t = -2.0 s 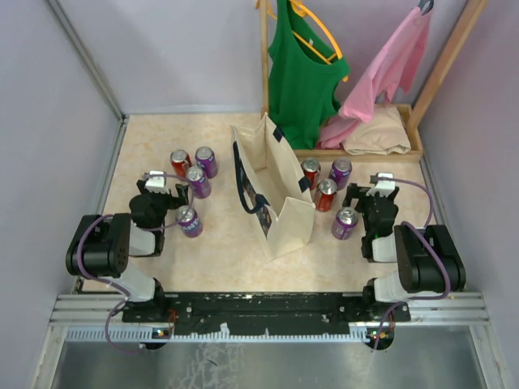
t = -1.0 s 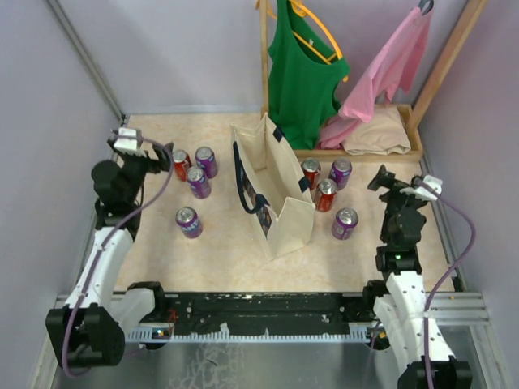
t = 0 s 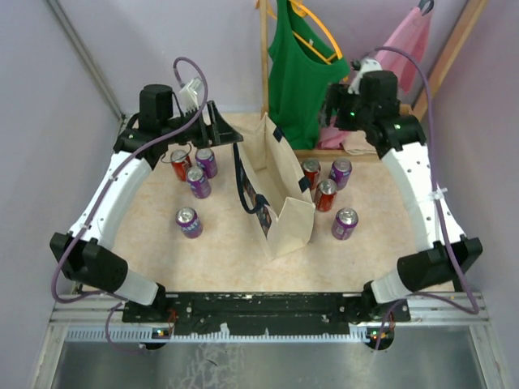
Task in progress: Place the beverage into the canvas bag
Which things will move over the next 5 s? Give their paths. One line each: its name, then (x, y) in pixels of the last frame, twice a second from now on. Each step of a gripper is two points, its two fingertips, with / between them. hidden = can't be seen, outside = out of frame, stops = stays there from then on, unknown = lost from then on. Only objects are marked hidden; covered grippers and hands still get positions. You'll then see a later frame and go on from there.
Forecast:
canvas bag: (273, 190) (273, 190) (273, 190) (269, 186) (256, 170) (256, 189) (256, 206) (256, 213) (256, 218) (257, 215) (256, 214)
robot's left gripper: (228, 140)/(242, 137) (237, 169)/(252, 164) (254, 181)/(269, 178) (252, 180)/(252, 180) (221, 169)/(221, 169) (190, 179)/(190, 179) (189, 197)/(189, 197) (195, 202)/(195, 202) (196, 208)/(196, 208) (192, 178)/(215, 192) (167, 134)/(194, 144)
robot's right gripper: (317, 116)/(342, 118) (292, 143)/(318, 140) (280, 164)/(304, 159) (285, 171)/(285, 171) (314, 173)/(314, 173) (332, 185)/(332, 185) (324, 198)/(324, 198) (321, 204)/(321, 204) (320, 213)/(328, 211) (304, 189)/(333, 183) (300, 165)/(333, 161)

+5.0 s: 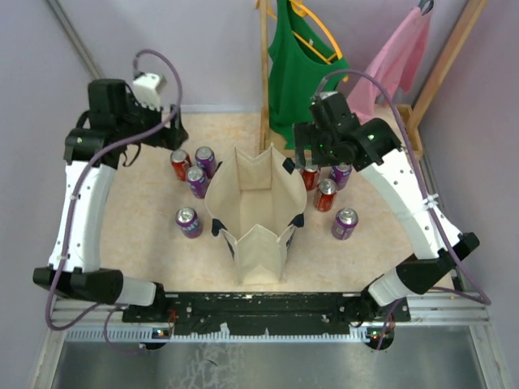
red soda can: (181, 165) (181, 165) (181, 165) (181, 165) (181, 165) (180, 163) (179, 151) (193, 115) (249, 141) (257, 175) (259, 192)
robot's left gripper: (160, 128)/(188, 136) (162, 141)/(185, 141) (165, 149)/(187, 149) (172, 157)/(192, 158) (172, 167)/(190, 168) (172, 167)/(190, 168) (168, 152)/(186, 155) (181, 101)/(199, 110) (237, 142)/(246, 158) (251, 171)/(258, 188) (248, 185)/(256, 201)
robot's right gripper: (301, 161)/(335, 157) (333, 143)/(368, 146) (335, 162)/(369, 164) (334, 165)/(368, 167) (333, 166)/(367, 169) (332, 171)/(366, 173) (332, 172)/(365, 174) (330, 170)/(363, 172) (327, 171)/(360, 173) (324, 167)/(356, 168) (321, 154)/(354, 155)

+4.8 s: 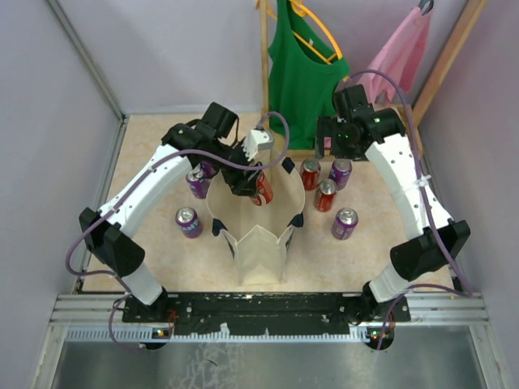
canvas bag: (256, 214) (256, 214) (256, 210) (256, 205) stops
red soda can: (259, 188) (258, 201) (253, 200) (248, 198) stops
robot's left gripper: (250, 179)/(258, 195) (249, 194)/(257, 211) (246, 192)/(256, 207) (242, 192)/(254, 206) (242, 193)/(256, 206) (240, 187)/(257, 206) (241, 180)/(259, 200) (237, 156)/(257, 175) (193, 133)/(218, 141) (186, 139)/(211, 144) (186, 141)/(211, 146)
robot's right gripper: (321, 157)/(353, 158) (319, 155)/(351, 157) (318, 157)/(350, 158) (319, 159)/(350, 160) (319, 164)/(350, 165) (318, 169)/(349, 170) (318, 168)/(349, 170) (315, 163)/(345, 164) (306, 168)/(333, 167) (298, 170)/(323, 167) (302, 175)/(320, 173)

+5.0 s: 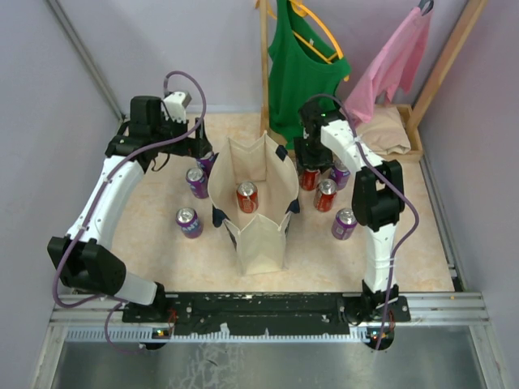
red soda can: (310, 174) (309, 159) (308, 126) (262, 152) (267, 177) (268, 185) (268, 191) stops
robot's left gripper: (186, 142)/(211, 147) (186, 147)/(210, 151) (184, 145)/(209, 150) (187, 149)/(211, 153) (187, 153)/(210, 157) (186, 153)/(209, 156) (186, 153)/(209, 156) (186, 152)/(209, 156) (187, 155)/(210, 159) (188, 157)/(211, 160) (191, 159)/(213, 163)
robot's right gripper: (303, 175)/(319, 173) (298, 149)/(317, 148) (305, 126)/(327, 127) (253, 153)/(275, 146) (259, 182)/(278, 173) (258, 193)/(275, 184) (258, 193)/(276, 185) (261, 195)/(277, 187) (260, 196)/(277, 188) (260, 196)/(276, 185) (262, 203)/(275, 189)

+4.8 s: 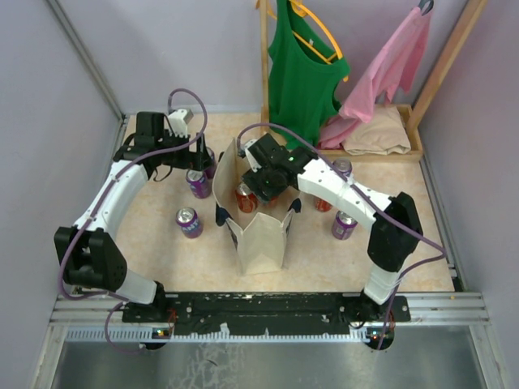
red soda can: (268, 194) (267, 199) (266, 201) stops
robot's right gripper: (262, 199)/(276, 186) (261, 208)/(273, 195) (261, 208)/(274, 194) (260, 205)/(273, 192) (259, 206)/(272, 193) (257, 208)/(271, 194) (258, 208)/(270, 196) (256, 212)/(268, 200) (257, 210)/(271, 198) (257, 201)/(277, 182) (251, 170)/(275, 151)

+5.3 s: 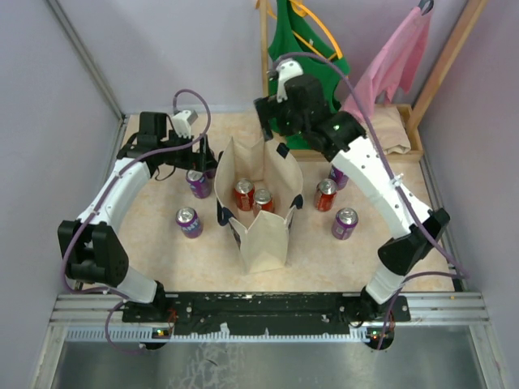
purple soda can: (206, 162) (206, 162) (206, 162) (206, 162) (206, 163) (204, 150) (202, 117) (221, 131) (254, 164) (255, 183) (246, 187)
robot's left gripper: (197, 161)/(217, 164) (193, 148)/(214, 153) (192, 155)/(213, 161) (196, 159)/(214, 164) (200, 158)/(216, 162) (195, 155)/(211, 160) (190, 105)/(208, 114) (213, 119)/(225, 134) (253, 153)/(258, 169) (253, 173)/(255, 191) (247, 176)/(247, 196)
robot's right gripper: (264, 125)/(295, 113) (286, 135)/(317, 129) (291, 142)/(322, 138) (295, 148)/(326, 143) (300, 152)/(331, 148) (299, 157)/(330, 153) (300, 156)/(331, 151) (303, 148)/(335, 144) (306, 151)/(338, 147) (305, 159)/(336, 155) (303, 161)/(334, 157)

